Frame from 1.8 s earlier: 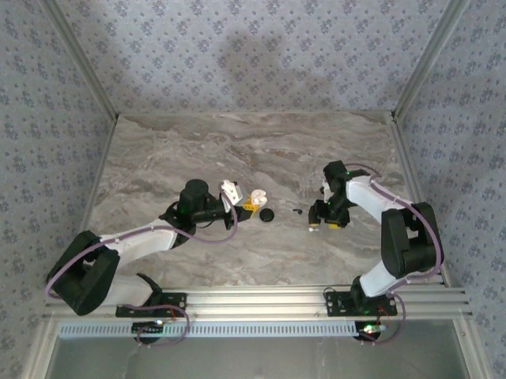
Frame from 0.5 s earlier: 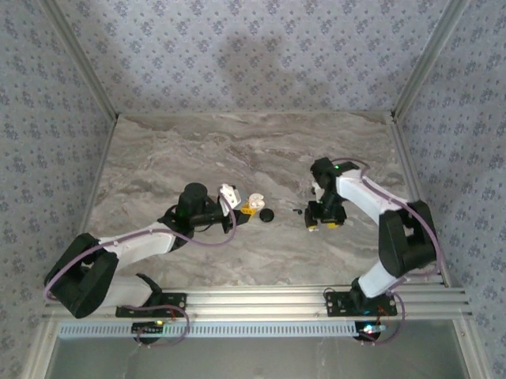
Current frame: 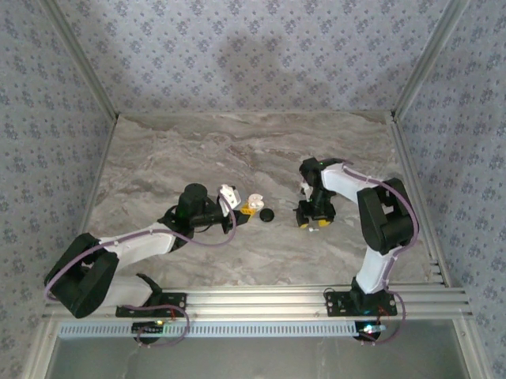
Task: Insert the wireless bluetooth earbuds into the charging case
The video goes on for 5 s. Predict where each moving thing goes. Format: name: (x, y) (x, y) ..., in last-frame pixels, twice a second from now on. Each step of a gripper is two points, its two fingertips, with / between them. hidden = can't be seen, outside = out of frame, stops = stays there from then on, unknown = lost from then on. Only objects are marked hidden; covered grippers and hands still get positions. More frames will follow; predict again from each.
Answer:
robot's right gripper: (304, 226)/(320, 225) (306, 233)/(318, 233) (310, 226)/(320, 225) (308, 229)/(317, 228) (310, 230)/(316, 229) (303, 209)/(308, 210) (278, 194)/(283, 195) (265, 195)/(270, 196) (263, 197)/(268, 198) (261, 197)/(266, 198) (259, 200)/(263, 201)

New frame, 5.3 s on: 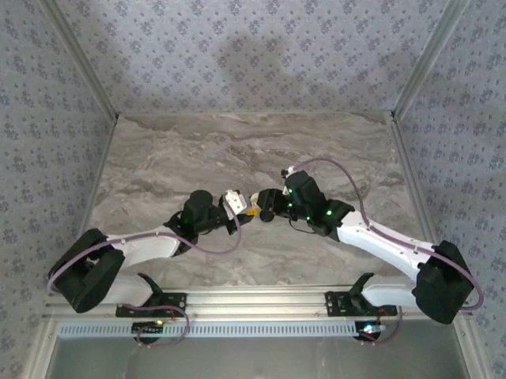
white charging case: (257, 201) (258, 202) (260, 207) (259, 206) (260, 208) (259, 209) (249, 201) (232, 195) (221, 215) (215, 222) (211, 223)
robot's left gripper: (255, 205)/(257, 209) (256, 205)/(257, 210) (258, 210)/(259, 215) (256, 210)/(258, 214) (257, 212)/(258, 216) (257, 210)/(258, 215) (251, 204)/(253, 208) (227, 197)/(229, 198) (219, 219)/(221, 218) (214, 227)/(217, 225) (203, 228)/(214, 223)
robot's right gripper: (259, 199)/(267, 201) (268, 190)/(282, 194) (258, 195)/(269, 195) (258, 197)/(263, 197) (257, 195)/(266, 194) (252, 202)/(257, 200) (259, 202)/(265, 200) (269, 204)/(287, 204) (262, 214)/(279, 210) (261, 219)/(278, 215) (262, 217)/(276, 213)

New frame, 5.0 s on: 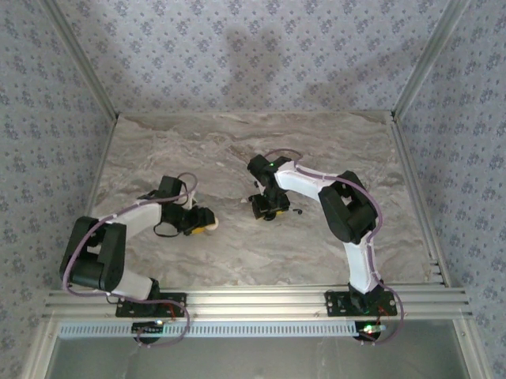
black charging case: (269, 214) (270, 212) hidden hidden hidden hidden (241, 201) (246, 209) (248, 211) (250, 214) (256, 216)
robot's left gripper: (204, 228)/(214, 223) (197, 216)/(210, 214) (224, 210)/(234, 221) (234, 202)/(244, 215) (237, 199)/(246, 212) (238, 200)/(242, 205) (238, 206)/(240, 210) (245, 211)/(245, 216) (246, 214)/(246, 218) (246, 213)/(247, 221) (244, 210)/(247, 225)
robot's right gripper: (261, 217)/(276, 213) (264, 213)/(276, 211) (259, 197)/(269, 199) (242, 199)/(250, 201) (236, 200)/(244, 201) (235, 199)/(244, 200) (263, 196)/(275, 187) (260, 215)/(262, 198) (255, 216)/(254, 206) (256, 215)/(256, 211) (264, 215)/(264, 212)

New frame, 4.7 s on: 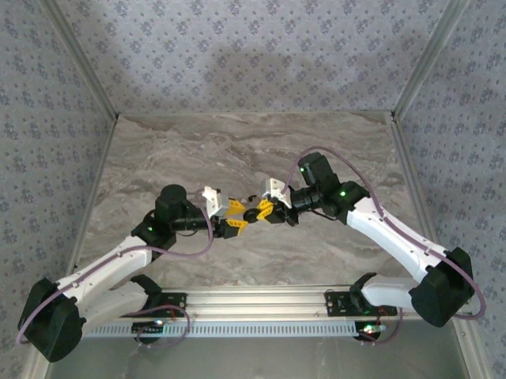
black charging case: (251, 216) (259, 217) (261, 227) (252, 221) stops
robot's left gripper: (245, 210)/(247, 223) (245, 210)/(248, 226) (246, 217)/(248, 233) (247, 220)/(249, 234) (248, 222)/(249, 232) (248, 221)/(249, 229) (248, 222)/(249, 227) (248, 222)/(249, 227) (249, 220)/(249, 225) (248, 220)/(249, 226) (248, 216)/(250, 228)
robot's right gripper: (259, 216)/(259, 212) (267, 217)/(267, 214) (268, 225)/(268, 223) (259, 219)/(259, 217) (257, 220)/(257, 217) (257, 221)/(256, 218) (257, 223)/(257, 213) (261, 208)/(263, 196) (257, 222)/(257, 207) (255, 222)/(255, 218) (257, 221)/(257, 218)

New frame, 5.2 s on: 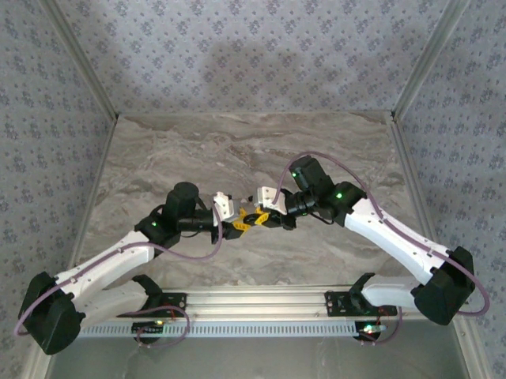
black charging case: (251, 220) (252, 217) (252, 216) (252, 216) (252, 216) (252, 216) (249, 215) (237, 208) (234, 204) stops
robot's left gripper: (248, 218)/(250, 226) (249, 219)/(249, 224) (248, 220)/(249, 224) (248, 220)/(249, 224) (249, 220)/(249, 224) (248, 221)/(249, 225) (248, 221)/(249, 225) (232, 212)/(234, 215) stops
robot's right gripper: (257, 221)/(257, 217) (259, 219)/(259, 208) (264, 203)/(267, 191) (265, 200)/(268, 188) (265, 201)/(268, 188) (264, 204)/(267, 191) (258, 212)/(260, 199) (263, 195)/(271, 187) (289, 204)/(299, 205) (293, 214)/(304, 217) (291, 211)/(302, 214)

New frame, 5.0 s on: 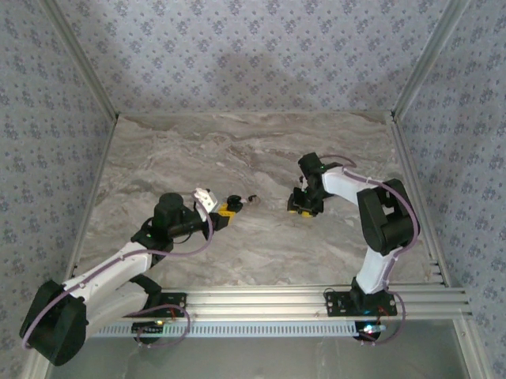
black charging case: (234, 204) (234, 204) (234, 204) (234, 204) (234, 204) (234, 204) (239, 202) (243, 200) (247, 197) stops
robot's left gripper: (231, 210)/(233, 213) (231, 209)/(233, 212) (231, 209)/(233, 212) (231, 209)/(233, 212) (231, 209)/(233, 212) (231, 209)/(233, 212) (231, 210)/(233, 213) (238, 214)/(240, 217) (243, 203)/(245, 206) stops
robot's right gripper: (291, 211)/(302, 214) (287, 198)/(296, 201) (293, 196)/(304, 197) (291, 203)/(301, 203) (292, 206)/(300, 207) (292, 208)/(299, 208) (293, 208)/(298, 208) (290, 189)/(295, 189) (267, 182)/(272, 182) (257, 185)/(262, 185) (253, 188)/(258, 188)

